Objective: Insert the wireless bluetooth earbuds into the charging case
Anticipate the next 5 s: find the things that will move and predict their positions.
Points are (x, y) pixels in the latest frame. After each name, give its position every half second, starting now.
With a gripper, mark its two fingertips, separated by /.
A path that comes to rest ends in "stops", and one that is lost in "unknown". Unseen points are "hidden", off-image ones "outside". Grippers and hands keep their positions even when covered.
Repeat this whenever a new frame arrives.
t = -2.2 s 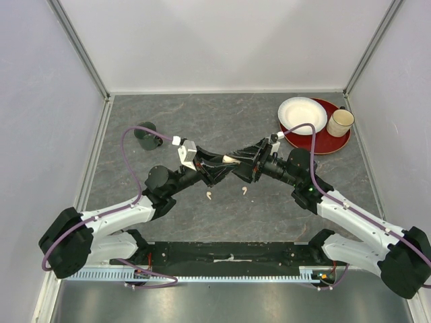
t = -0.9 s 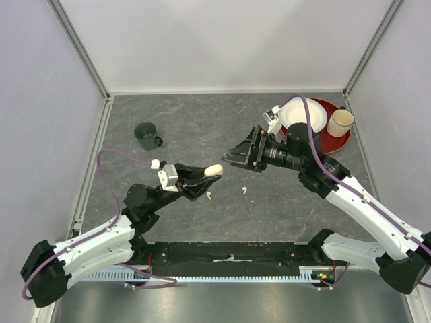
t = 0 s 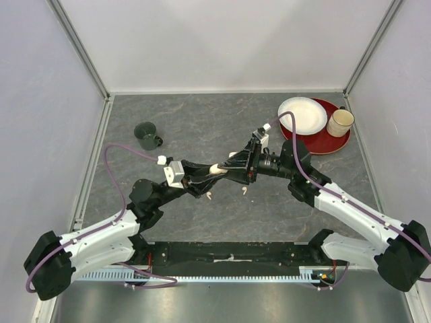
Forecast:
cream charging case: (218, 169) (219, 166) (219, 164) (213, 168) (212, 169) (213, 170) (213, 171) (213, 174) (209, 177) (201, 179) (198, 181)
robot's left gripper: (223, 167)/(225, 173) (223, 165)/(226, 171) (224, 163)/(226, 168) (219, 167)/(222, 172) (216, 168)/(218, 174) (218, 169)/(220, 175) (219, 172)/(220, 177) (218, 176)/(220, 182) (214, 180)/(216, 186) (207, 181)/(209, 186) (204, 183)/(206, 188)
robot's right gripper: (219, 166)/(220, 174) (220, 165)/(220, 173) (220, 163)/(220, 171) (222, 157)/(227, 164) (224, 165)/(234, 161) (219, 170)/(229, 166) (218, 166)/(229, 164) (217, 165)/(228, 163) (219, 156)/(234, 157) (239, 159)/(259, 166) (246, 181)/(262, 185)

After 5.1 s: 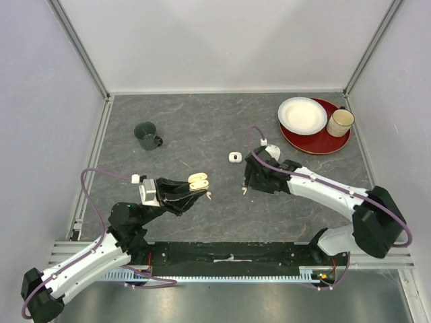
robot's right gripper: (245, 183)/(260, 187) (242, 185)/(255, 188) (242, 187)/(253, 190) (243, 188)/(250, 189) (244, 188)/(249, 189) (245, 188)/(248, 188) (246, 188)/(250, 188) (245, 188)/(251, 189) (246, 188)/(249, 189) (242, 176)/(245, 176) (239, 163)/(242, 163)

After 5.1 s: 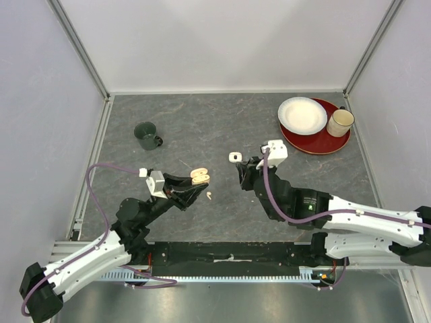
cream earbud: hidden (222, 168) (212, 174) (206, 178) stops
robot's right gripper: (239, 162)/(242, 162) (222, 166)/(226, 165) (211, 172)/(214, 170) (208, 174)/(211, 172) (208, 174)/(211, 172) (208, 176)/(211, 175) (209, 176)/(212, 174) (210, 174)/(214, 173) (211, 174)/(214, 173) (209, 176)/(212, 174) (208, 177)/(212, 175)

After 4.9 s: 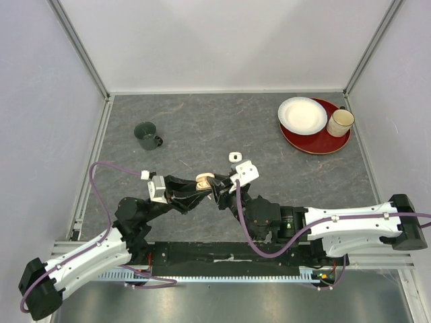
cream charging case: (205, 181) (205, 181) (204, 180) (203, 180) (201, 179) (200, 178) (198, 176) (198, 175) (199, 173) stops
robot's left gripper: (210, 183)/(212, 188) (209, 182)/(211, 187) (208, 181)/(210, 187) (207, 181)/(210, 186) (205, 179)/(207, 184) (205, 179)/(207, 184) (202, 176)/(205, 181) (202, 175)/(204, 180) (204, 173)/(206, 178) stops
robot's right gripper: (209, 176)/(212, 175) (208, 177)/(211, 175) (208, 177)/(211, 175) (207, 176)/(210, 175) (206, 177)/(209, 176) (205, 179)/(209, 177) (204, 177)/(225, 169) (215, 152)/(233, 151) (199, 170)/(214, 169) (201, 172)/(209, 174) (202, 172)/(205, 173)

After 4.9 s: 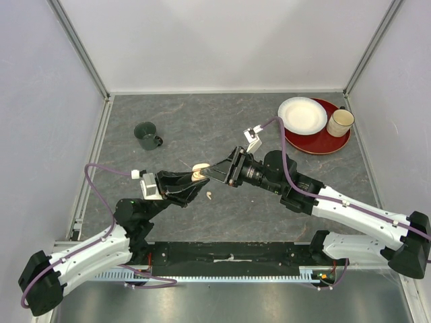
cream charging case: (201, 172) (201, 171) (202, 171) (203, 170) (204, 170) (200, 168) (201, 170) (203, 171) (192, 174) (181, 177) (179, 179)
robot's left gripper: (206, 172)/(209, 177) (207, 172)/(209, 177) (210, 171)/(212, 176) (211, 171)/(213, 176) (209, 170)/(212, 175) (207, 169)/(209, 174) (208, 171)/(210, 176) (209, 172)/(212, 178) (204, 173)/(207, 178) (188, 178)/(191, 183) (185, 181)/(188, 186)
robot's right gripper: (202, 172)/(206, 173) (202, 171)/(205, 171) (205, 168)/(209, 168) (201, 171)/(213, 171) (200, 173)/(208, 176) (199, 172)/(203, 174) (201, 173)/(205, 174) (202, 174)/(210, 174) (214, 160)/(228, 161) (219, 181)/(232, 182) (206, 193)/(218, 192)

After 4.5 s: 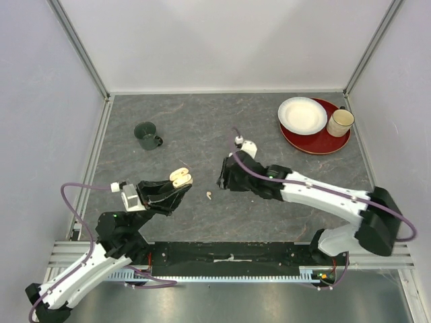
cream charging case: (181, 178) (179, 179) (178, 181) (178, 181) (178, 182) (178, 181) (178, 181) (178, 181) (180, 180) (183, 177) (190, 174)
cream earbud: (187, 178) (185, 180) (184, 181) (184, 182) (185, 182) (185, 182) (185, 182) (185, 182) (186, 181) (189, 178) (195, 175)
cream earbud: (209, 195) (209, 195) (209, 195) (209, 195) (209, 195) hidden hidden hidden hidden hidden (223, 165)
robot's right gripper: (219, 181)/(232, 182) (206, 193)/(217, 192) (203, 194)/(213, 193) (205, 193)/(214, 192) (208, 193)/(212, 192) (218, 192)/(221, 192) (223, 192)/(230, 193) (226, 193)/(230, 193) (228, 187)/(230, 188) (227, 167)/(230, 167) (226, 158)/(228, 158)

